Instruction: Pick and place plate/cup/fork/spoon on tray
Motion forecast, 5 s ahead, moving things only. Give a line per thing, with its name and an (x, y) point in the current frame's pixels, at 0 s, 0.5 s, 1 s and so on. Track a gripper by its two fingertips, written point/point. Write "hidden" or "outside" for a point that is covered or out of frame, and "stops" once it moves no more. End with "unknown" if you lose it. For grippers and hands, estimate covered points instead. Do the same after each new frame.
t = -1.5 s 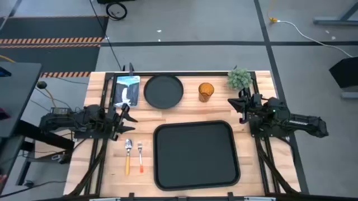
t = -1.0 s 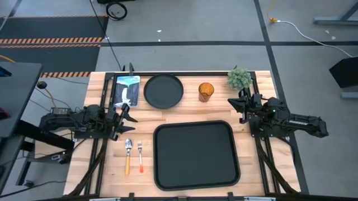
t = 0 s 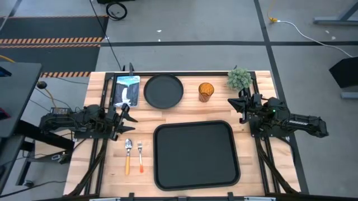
robot's left gripper: (137, 122)/(135, 128) (137, 122)/(135, 128) (137, 122)/(135, 128) (136, 113)/(134, 119) (130, 93)/(131, 98) stops
robot's right gripper: (229, 99)/(229, 99) (229, 99)/(229, 99) (230, 97)/(230, 97) (236, 93)/(236, 93) (223, 87)/(223, 87) (214, 86)/(214, 85) (210, 85)/(212, 84) (207, 85)/(209, 83) (208, 86)/(210, 83) (209, 86)/(210, 84) (210, 87)/(211, 86)

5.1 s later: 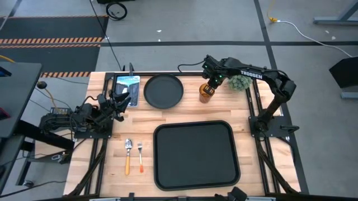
amber plastic cup: (206, 93) (209, 101) (212, 109) (216, 118) (221, 127) (223, 129) stops
robot's left gripper: (129, 93)/(131, 97) (129, 93)/(131, 97) (129, 93)/(131, 97) (129, 93)/(131, 97) (129, 93)/(131, 97) (129, 93)/(131, 97) (137, 99)/(139, 103) (140, 96)/(144, 99) (141, 89)/(145, 90) (143, 87)/(148, 89) (146, 89)/(148, 90)
robot's right gripper: (210, 87)/(210, 86) (211, 87)/(211, 87) (214, 99)/(214, 99) (221, 117)/(221, 117) (227, 123)/(227, 122) (227, 123)/(229, 120) (228, 121)/(230, 118) (221, 101)/(223, 98) (214, 98)/(216, 95) (211, 99)/(213, 96) (210, 99)/(212, 96)

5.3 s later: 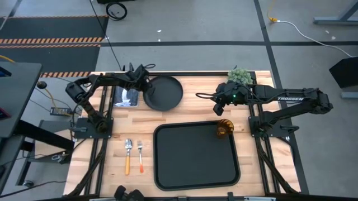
round black plate: (163, 93) (164, 94) (173, 103) (181, 124) (190, 144) (197, 156) (202, 156) (202, 158) (203, 158) (207, 158) (210, 158)
robot's left gripper: (146, 88)/(147, 89) (150, 86)/(150, 87) (161, 88)/(161, 88) (172, 105)/(172, 106) (185, 127)/(185, 127) (193, 132)/(193, 133) (196, 133)/(196, 135) (183, 132)/(183, 136) (173, 145)/(173, 149) (179, 157)/(179, 161) (186, 159)/(187, 162)

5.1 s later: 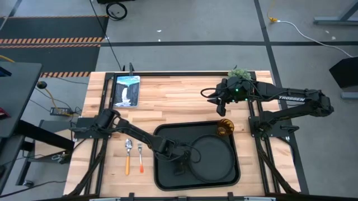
fork with orange handle: (140, 157) (140, 157) (140, 157) (140, 157) (140, 157) (139, 157) (140, 157) (150, 159) (159, 160) (174, 162) (177, 160)
robot's left gripper: (183, 159)/(184, 162) (166, 158)/(168, 160) (144, 155)/(144, 155) (137, 152)/(138, 152) (137, 155)/(142, 155) (138, 156)/(142, 156) (139, 155)/(140, 155) (144, 153)/(145, 153) (160, 157)/(161, 157) (175, 159)/(175, 159) (178, 155)/(178, 155)

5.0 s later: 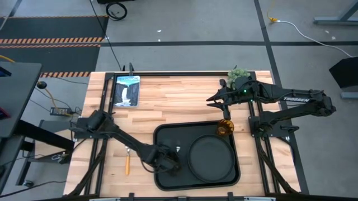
robot's left gripper: (178, 155)/(178, 155) (181, 157)/(182, 157) (180, 158)/(181, 158) (180, 157)/(181, 157) (177, 156)/(181, 156) (168, 161)/(171, 163) (141, 161)/(145, 163) (130, 159)/(132, 159) (125, 158)/(131, 158) (125, 158)/(131, 158) (128, 160)/(131, 160)

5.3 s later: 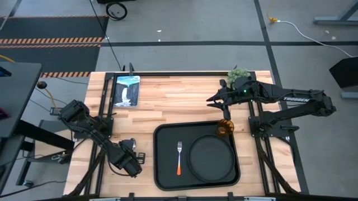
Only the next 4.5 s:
spoon with yellow handle: (130, 156) (142, 155) (154, 154) (166, 154) (167, 156) stops
robot's left gripper: (130, 159)/(132, 159) (136, 157)/(138, 157) (151, 153)/(153, 153) (166, 156)/(168, 156) (168, 158)/(170, 158) (169, 158)/(171, 158) (168, 159)/(170, 159) (164, 158)/(170, 158) (165, 153)/(170, 157) (176, 133)/(179, 139)
robot's right gripper: (207, 105)/(207, 101) (207, 105)/(206, 101) (207, 105)/(206, 101) (207, 106)/(206, 102) (207, 105)/(206, 101) (207, 106)/(206, 102) (207, 106)/(206, 102) (207, 106)/(206, 102) (216, 115)/(215, 111) (224, 115)/(223, 111)

